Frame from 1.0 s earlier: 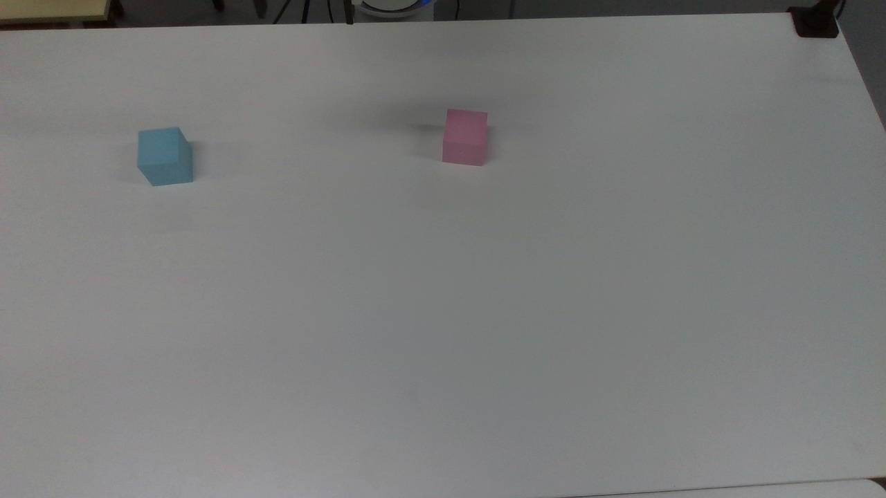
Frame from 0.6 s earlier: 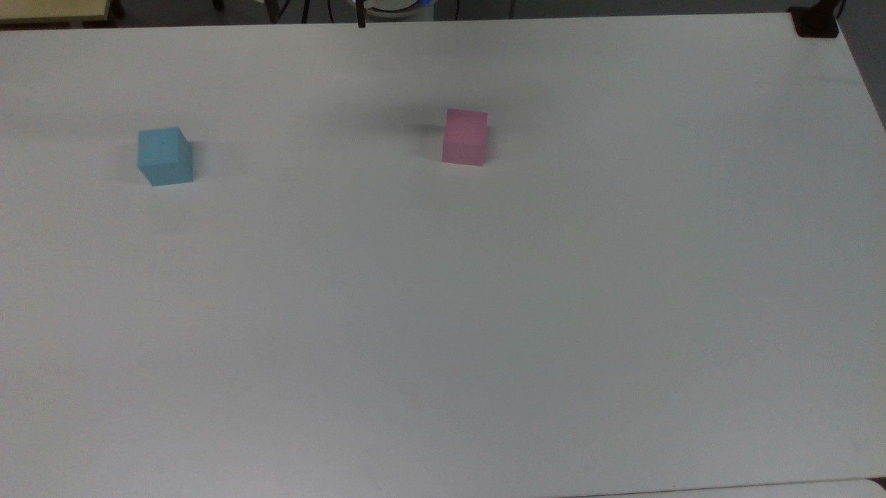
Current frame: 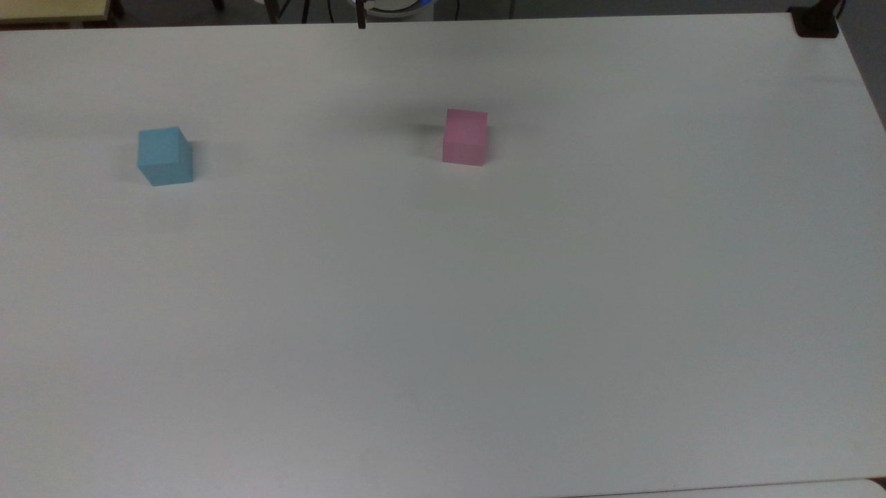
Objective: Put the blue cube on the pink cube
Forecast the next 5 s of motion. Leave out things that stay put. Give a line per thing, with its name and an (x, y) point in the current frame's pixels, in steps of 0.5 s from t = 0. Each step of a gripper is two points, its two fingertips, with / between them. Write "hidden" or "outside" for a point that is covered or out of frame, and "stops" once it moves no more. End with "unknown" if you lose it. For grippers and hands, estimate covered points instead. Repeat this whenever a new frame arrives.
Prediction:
blue cube: (165, 156) (165, 156) (165, 156) (165, 156) (165, 156) (165, 156) (165, 156) (169, 155) (199, 106) (285, 60) (413, 59)
black two-finger gripper: (274, 22)/(361, 28) (276, 22)/(365, 28) (238, 18)/(325, 21) (140, 11)/(227, 9) (116, 85)/(191, 86) (132, 136)/(199, 131) (133, 156)/(198, 153) (142, 153)/(192, 151) (172, 100)/(220, 94) (257, 55)/(304, 44) (390, 55)/(436, 48)

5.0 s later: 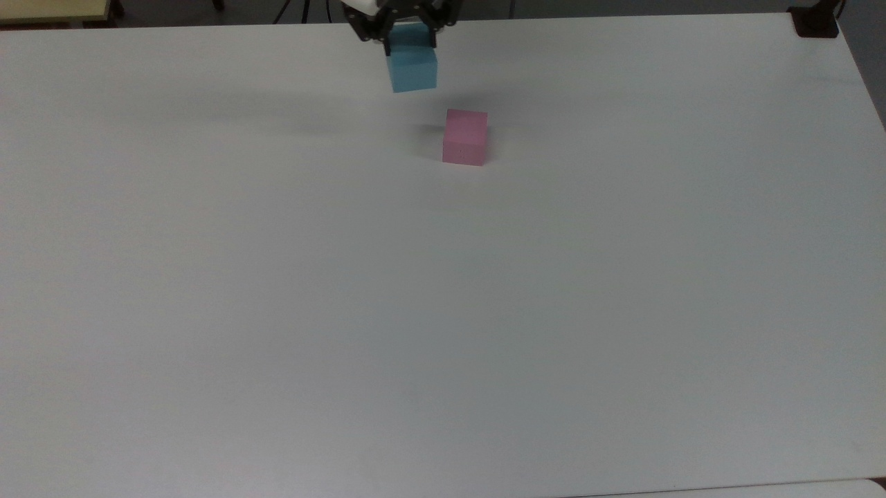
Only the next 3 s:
blue cube: (411, 58) (442, 81) (460, 110) (468, 113) stops
black two-finger gripper: (388, 54)/(433, 47) (420, 79)/(464, 75) (438, 106)/(480, 105) (443, 107)/(494, 107) (425, 93)/(492, 95) (408, 77)/(480, 82) outside

